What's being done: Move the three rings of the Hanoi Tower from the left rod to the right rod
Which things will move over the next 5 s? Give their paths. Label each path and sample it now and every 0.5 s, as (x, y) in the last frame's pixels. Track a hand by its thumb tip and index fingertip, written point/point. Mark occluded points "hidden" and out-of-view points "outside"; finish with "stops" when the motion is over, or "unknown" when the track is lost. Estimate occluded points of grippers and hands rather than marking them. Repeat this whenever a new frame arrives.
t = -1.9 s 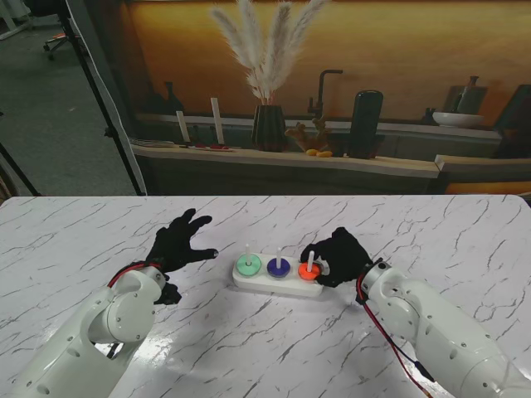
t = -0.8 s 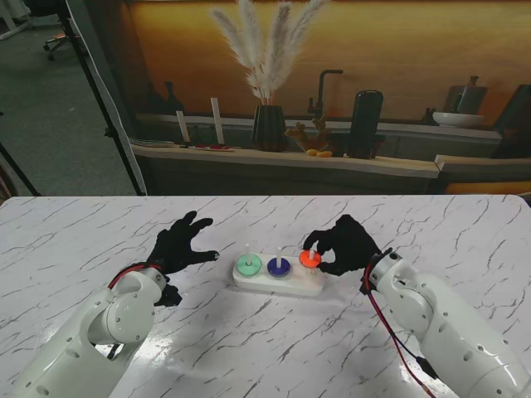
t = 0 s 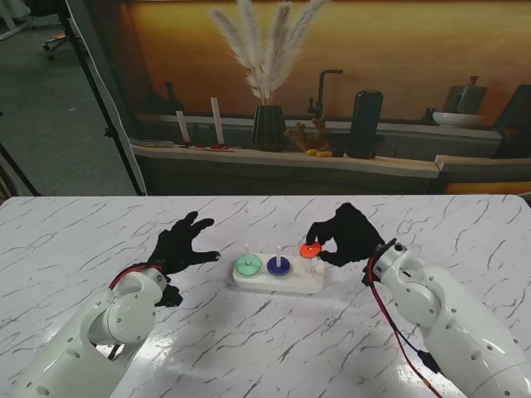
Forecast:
orange ring: (310, 250) (310, 256) (310, 264) (309, 270) (309, 270) (309, 270) (309, 270) (309, 270) (309, 270) (311, 260) (312, 249)
right hand: (320, 255)/(309, 241) (319, 262)/(308, 248) (321, 269)/(308, 253) (324, 267)/(309, 251) (319, 275)/(304, 251) (319, 286)/(299, 255) (316, 284)/(296, 258) (315, 279)/(298, 260) (317, 278)/(299, 260) (319, 269)/(302, 249) (320, 259)/(303, 238)

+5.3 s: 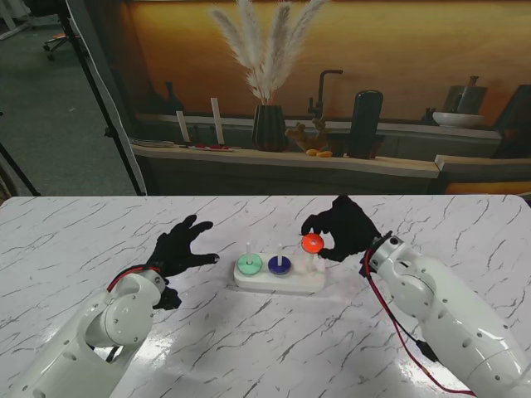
orange ring: (312, 243) (304, 235) (296, 237) (287, 239) (280, 242) (280, 248) (280, 251) (280, 257) (280, 263) stops
left hand: (217, 258)/(212, 225) (216, 259)/(210, 225) (211, 258)/(204, 224) (206, 257)/(199, 224) (203, 256)/(194, 223) (203, 255)/(195, 222) (203, 256)/(195, 223) (208, 259)/(202, 225) (213, 261)/(209, 228) (231, 267)/(230, 233) (238, 272)/(241, 238)
right hand: (320, 253)/(304, 231) (312, 243)/(295, 223) (304, 245)/(286, 226) (295, 247)/(277, 229) (288, 250)/(270, 233) (290, 255)/(271, 238) (292, 256)/(273, 239) (304, 248)/(285, 228) (316, 240)/(297, 217) (337, 232)/(323, 206) (342, 233)/(331, 206)

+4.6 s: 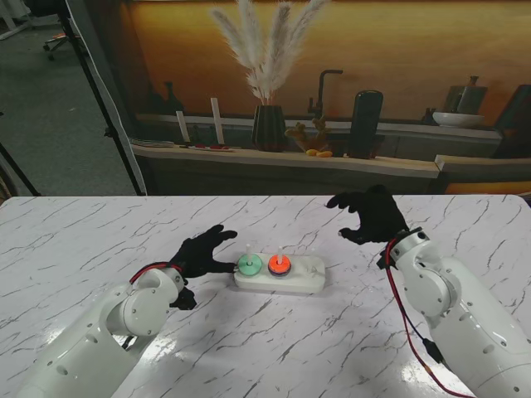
left hand: (236, 268)/(236, 234) (239, 274)/(243, 239) (243, 280)/(250, 245) (244, 284)/(252, 249) (246, 284)/(253, 248) (247, 281)/(254, 250) (247, 280)/(254, 250) (246, 282)/(255, 250) (248, 279)/(256, 248) (246, 275)/(253, 246) (244, 274)/(252, 245)
right hand: (340, 232)/(328, 206) (343, 233)/(332, 206) (344, 233)/(334, 207) (344, 235)/(334, 208) (345, 236)/(334, 209) (346, 237)/(335, 210) (346, 238)/(335, 211) stops

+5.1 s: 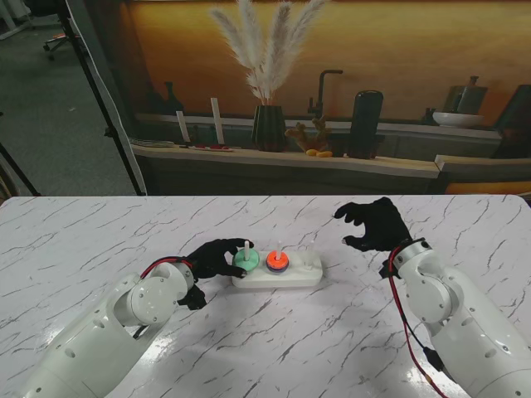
mint green ring: (246, 260) (243, 254) (241, 250) (241, 244) (242, 239) (249, 231) (266, 224) (284, 226) (291, 230) (296, 233) (300, 236)
left hand: (244, 274)/(252, 245) (241, 269)/(249, 239) (240, 264)/(247, 235) (240, 259)/(247, 229) (240, 254)/(249, 224) (246, 245)/(256, 216) (262, 238)/(275, 210) (280, 240)/(292, 212) (287, 244)/(299, 216) (292, 247)/(304, 219) (296, 249)/(309, 223)
right hand: (344, 240)/(334, 216) (344, 241)/(335, 217) (344, 242)/(335, 218) (344, 243)/(335, 219) (343, 243)/(335, 220) (347, 242)/(338, 219) (356, 246)/(348, 223) (363, 245)/(354, 221) (369, 244)/(361, 221) (373, 244)/(365, 221) (378, 244)/(369, 221)

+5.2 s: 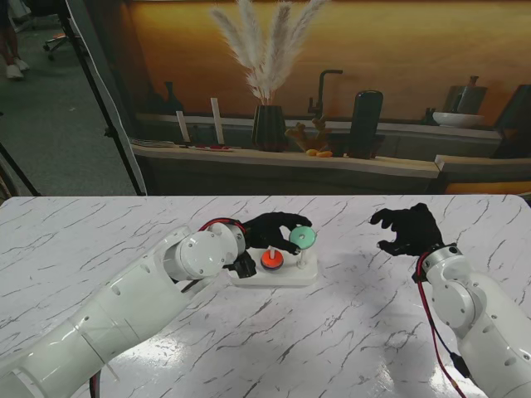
mint green ring: (302, 237) (304, 239) (304, 241) (304, 244) (304, 244) (304, 242) (304, 245) (304, 252) (303, 260) stops
left hand: (298, 250)/(310, 224) (299, 252)/(312, 226) (300, 254)/(313, 228) (300, 257)/(314, 231) (299, 257)/(314, 231) (299, 258)/(314, 227) (298, 261)/(312, 227) (286, 259)/(300, 224) (275, 257)/(288, 220) (269, 261)/(281, 225) (265, 267)/(276, 232)

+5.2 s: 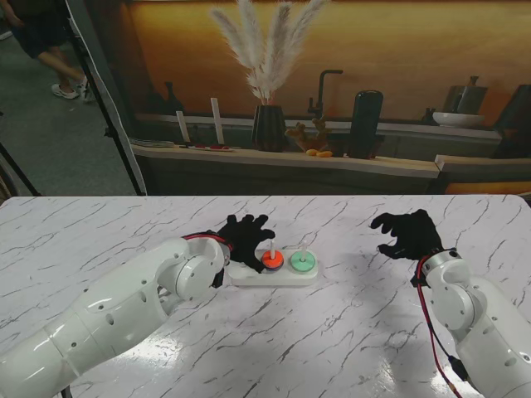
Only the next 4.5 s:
orange ring: (272, 259) (272, 259) (272, 259) (273, 258) (273, 257) (274, 255) (274, 250) (273, 239) (270, 230) (257, 233)
left hand: (263, 269)/(274, 235) (265, 274)/(276, 239) (266, 275)/(278, 241) (266, 272)/(278, 243) (267, 269)/(278, 244) (269, 267)/(279, 242) (271, 262)/(278, 236) (268, 252)/(276, 226) (263, 243)/(273, 217) (251, 246)/(260, 220)

